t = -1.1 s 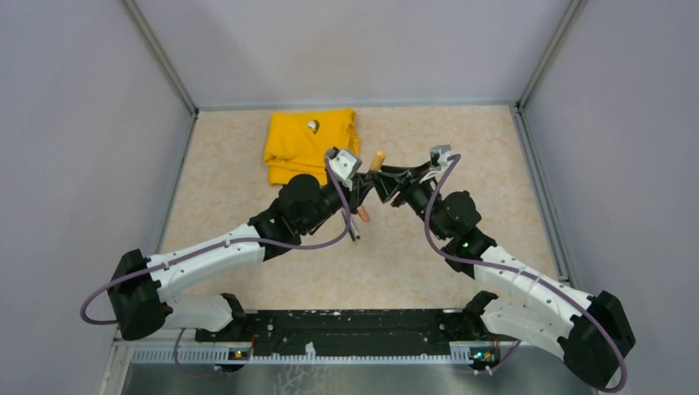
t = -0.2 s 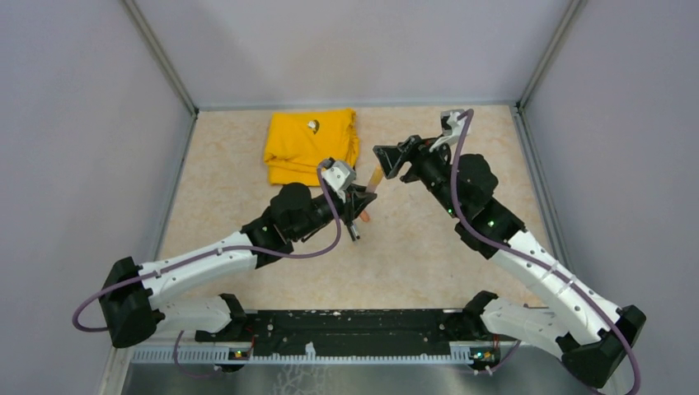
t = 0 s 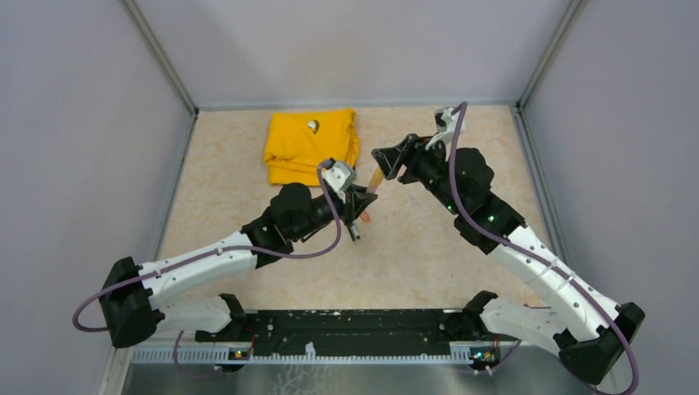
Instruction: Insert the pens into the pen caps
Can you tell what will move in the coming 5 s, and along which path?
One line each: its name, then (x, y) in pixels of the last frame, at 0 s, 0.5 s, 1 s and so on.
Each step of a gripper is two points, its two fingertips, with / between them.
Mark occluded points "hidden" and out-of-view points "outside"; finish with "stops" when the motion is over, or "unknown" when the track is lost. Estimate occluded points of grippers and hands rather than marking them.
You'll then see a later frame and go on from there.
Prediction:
peach highlighter pen with yellow-orange cap: (371, 185) (371, 185) (372, 185) (372, 185) (372, 186) (371, 187) (365, 194) (365, 191) (366, 181) (369, 185) (355, 185)
robot's left gripper: (374, 192)/(377, 195) (374, 192)/(377, 195) (374, 192)/(377, 195) (376, 190)/(379, 193) (376, 187)/(379, 190) (370, 194)/(373, 197) (359, 205)/(362, 208) (353, 217)/(355, 220) (369, 182)/(372, 186) (370, 195)/(373, 198) (362, 193)/(364, 195)
robot's right gripper: (375, 149)/(392, 147) (370, 157)/(383, 155) (368, 160)/(377, 158) (369, 160)/(375, 158) (370, 157)/(377, 155) (366, 170)/(372, 169) (357, 183)/(363, 183) (351, 193)/(357, 193) (367, 144)/(377, 142) (401, 151)/(415, 144) (398, 167)/(417, 164)

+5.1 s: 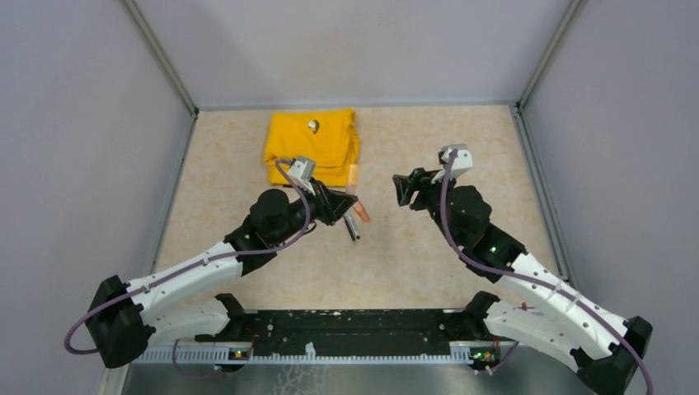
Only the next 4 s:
peach highlighter pen with yellow-orange cap: (351, 184) (338, 205) (330, 219) (332, 222) stops
robot's left gripper: (354, 195)/(356, 196) (337, 223)/(340, 223) (331, 228)/(334, 227) (332, 236)/(335, 234) (332, 229)/(336, 227) (324, 222)/(332, 219) (299, 186)/(322, 185) (259, 179)/(290, 180) (234, 193)/(267, 188)
robot's right gripper: (396, 174)/(415, 171) (388, 192)/(407, 191) (385, 194)/(403, 193) (385, 195)/(403, 193) (387, 197)/(405, 196) (391, 196)/(410, 196) (394, 195)/(418, 193) (406, 186)/(441, 180) (443, 190)/(481, 191)

